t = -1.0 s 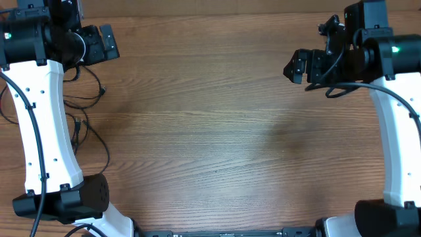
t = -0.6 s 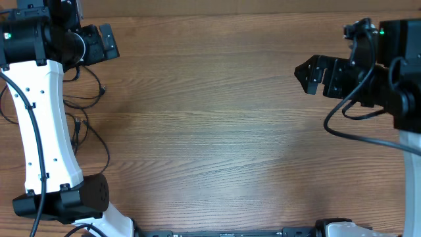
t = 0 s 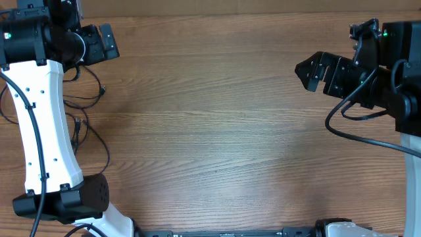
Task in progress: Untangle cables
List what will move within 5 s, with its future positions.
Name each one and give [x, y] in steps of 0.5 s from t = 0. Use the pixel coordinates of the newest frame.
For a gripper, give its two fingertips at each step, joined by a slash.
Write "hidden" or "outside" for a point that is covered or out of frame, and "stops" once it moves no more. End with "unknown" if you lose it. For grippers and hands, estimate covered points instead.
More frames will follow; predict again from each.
robot's left gripper: [79, 60]/[117, 47] [79, 60]/[117, 47] [79, 60]/[117, 47] [79, 60]/[117, 47] [79, 60]/[117, 47] [79, 60]/[117, 47] [79, 60]/[117, 47] [79, 60]/[117, 47] [66, 53]/[106, 40] [74, 93]/[114, 84] [94, 134]/[130, 128]
robot's right gripper: [300, 70]/[336, 79] [308, 57]/[345, 58] [326, 103]/[365, 102] [319, 124]/[355, 122] [311, 128]/[343, 129] [308, 131]/[339, 133] stops

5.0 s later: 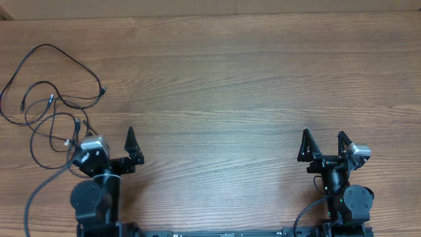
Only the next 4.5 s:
robot's left gripper: [94, 134]/[130, 128] [104, 143]/[137, 138] [99, 140]/[134, 134] [102, 142]/[136, 137] stops

